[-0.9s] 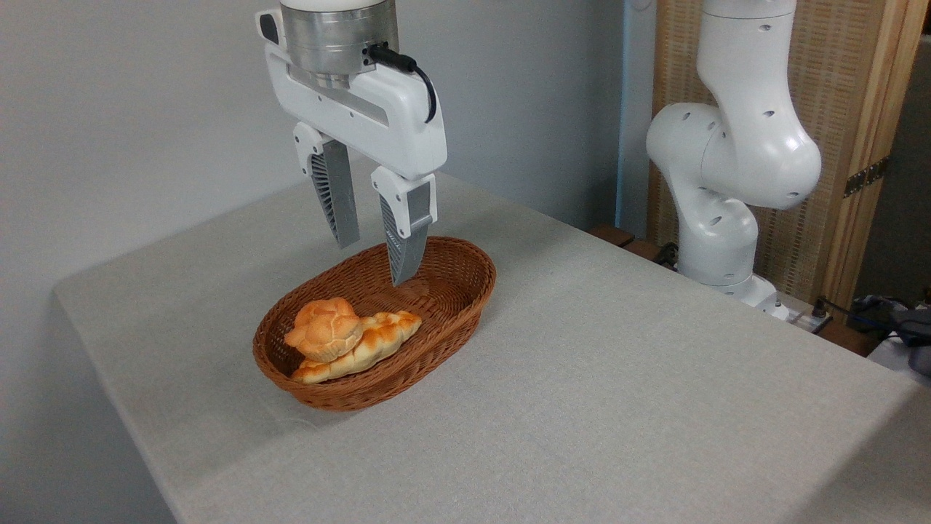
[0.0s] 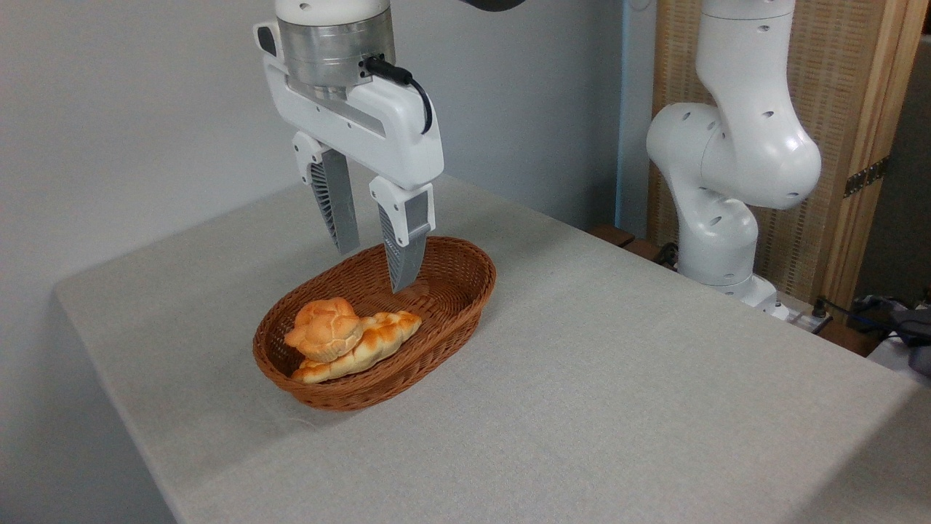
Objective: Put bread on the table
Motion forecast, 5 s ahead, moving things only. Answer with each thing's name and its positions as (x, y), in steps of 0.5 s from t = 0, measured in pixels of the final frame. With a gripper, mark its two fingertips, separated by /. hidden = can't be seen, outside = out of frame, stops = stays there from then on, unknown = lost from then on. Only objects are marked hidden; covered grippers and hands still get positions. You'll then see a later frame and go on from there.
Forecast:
round orange bread roll: (326, 329) (326, 329) (326, 329) (325, 329) (322, 330) (321, 330) (320, 312) (363, 357) (384, 410) (397, 435) (411, 442)
robot gripper: (348, 252)/(399, 290) (339, 269)/(377, 306) (331, 285)/(355, 323) (326, 300)/(342, 338) (325, 311)/(341, 350) (327, 322)/(337, 346) (327, 304)/(337, 325) (363, 344)/(385, 370) (379, 393)/(409, 425) (367, 385)/(402, 420) (341, 341)/(382, 378)

